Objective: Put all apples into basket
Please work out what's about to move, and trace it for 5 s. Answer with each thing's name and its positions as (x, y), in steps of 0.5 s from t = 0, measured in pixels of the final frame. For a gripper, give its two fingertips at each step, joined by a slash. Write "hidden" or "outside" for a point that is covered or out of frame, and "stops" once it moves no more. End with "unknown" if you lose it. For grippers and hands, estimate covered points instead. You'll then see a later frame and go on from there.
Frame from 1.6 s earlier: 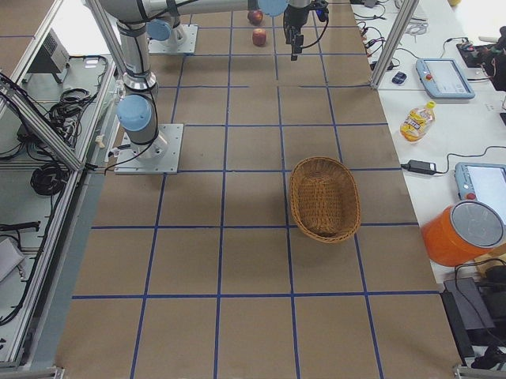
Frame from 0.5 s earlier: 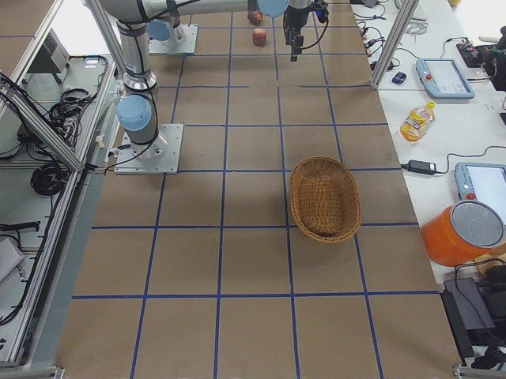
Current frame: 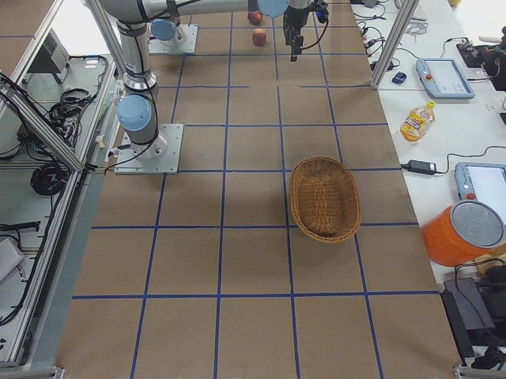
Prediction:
red-yellow apple: (259, 37) (259, 37) (259, 37) (261, 41) (269, 55) (272, 70) (273, 85) stops
robot's left gripper: (270, 7)/(269, 16) (264, 23)/(263, 31) (259, 31)/(259, 39) (262, 31)/(263, 37) (271, 45)/(273, 52) (268, 73)/(271, 81) (272, 67)/(275, 76) (281, 28)/(280, 34) (273, 6)/(268, 12) outside/(257, 5) (262, 4)/(255, 9)
robot's right gripper: (288, 46)/(293, 61) (288, 45)/(293, 60) (289, 45)/(294, 60) (289, 45)/(294, 60) (289, 44)/(294, 59) (289, 44)/(294, 59) (289, 45)/(294, 60) (288, 49)/(293, 64) (282, 59)/(288, 72) (273, 71)/(277, 84) (269, 77)/(271, 90)

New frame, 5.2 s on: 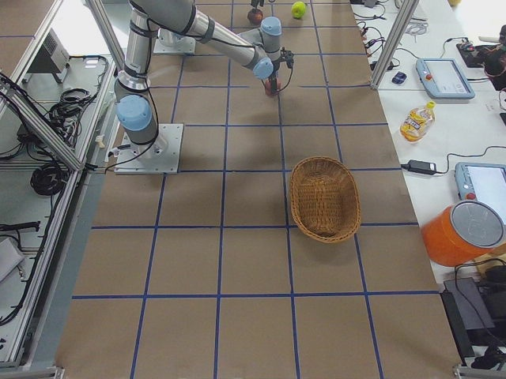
red-yellow apple: (273, 86) (282, 91) (291, 96) (305, 126) (317, 163) (322, 182) (327, 201) (328, 207) stops
dark red apple: (255, 17) (255, 16) (255, 15) (264, 20) (273, 35) (272, 57) (271, 78) (271, 85) stops
robot's left gripper: (262, 8)/(255, 14) (259, 12)/(252, 18) (259, 14)/(253, 20) (263, 14)/(259, 20) (279, 36)/(276, 43) (275, 69)/(272, 77) (273, 77)/(271, 87) (283, 46)/(281, 56) (290, 4)/(287, 13) outside/(289, 3) outside/(297, 7)
robot's right gripper: (270, 80)/(272, 93) (272, 82)/(274, 94) (288, 82)/(290, 94) (299, 117)/(305, 131) (319, 165)/(330, 180) (323, 189)/(335, 206) (326, 185)/(339, 205) (321, 142)/(335, 160) (307, 84)/(314, 101) (284, 67)/(283, 81) (274, 77)/(270, 91)

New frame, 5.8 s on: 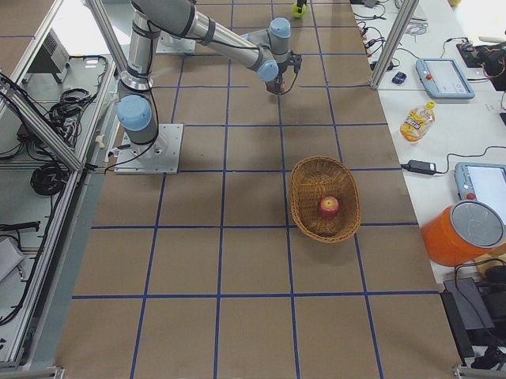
dark red apple: (274, 86) (294, 117) (313, 146) (331, 174) (336, 182) stops
green apple: (299, 9) (297, 14) (290, 31) (274, 70) (269, 84) (270, 87) (270, 90) (270, 91) (270, 91) (273, 89) (276, 87)
robot's left gripper: (304, 7)/(300, 13) (303, 5)/(300, 10) (295, 32)/(295, 38) (276, 72)/(277, 80) (273, 79)/(275, 89) (287, 47)/(289, 57) outside/(283, 5) outside stops
robot's right gripper: (278, 82)/(277, 94) (302, 97)/(302, 110) (314, 153)/(319, 169) (319, 160)/(331, 179) (317, 138)/(328, 158) (305, 88)/(310, 107) (283, 73)/(285, 89) (275, 74)/(277, 88) (270, 79)/(272, 93) (268, 82)/(270, 96) (272, 84)/(274, 95)

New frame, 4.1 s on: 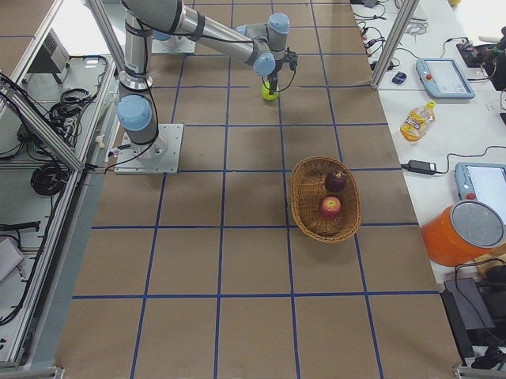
green apple: (270, 91) (274, 88) (278, 88) (298, 109) (311, 142) (321, 180) (321, 188) (318, 187) stops
robot's right gripper: (269, 80)/(271, 94) (268, 83)/(270, 96) (277, 84)/(278, 94) (299, 100)/(302, 112) (315, 138)/(323, 152) (321, 179)/(331, 194) (320, 180)/(331, 198) (317, 165)/(330, 185) (315, 121)/(327, 141) (296, 54)/(300, 72) (273, 36)/(275, 51)

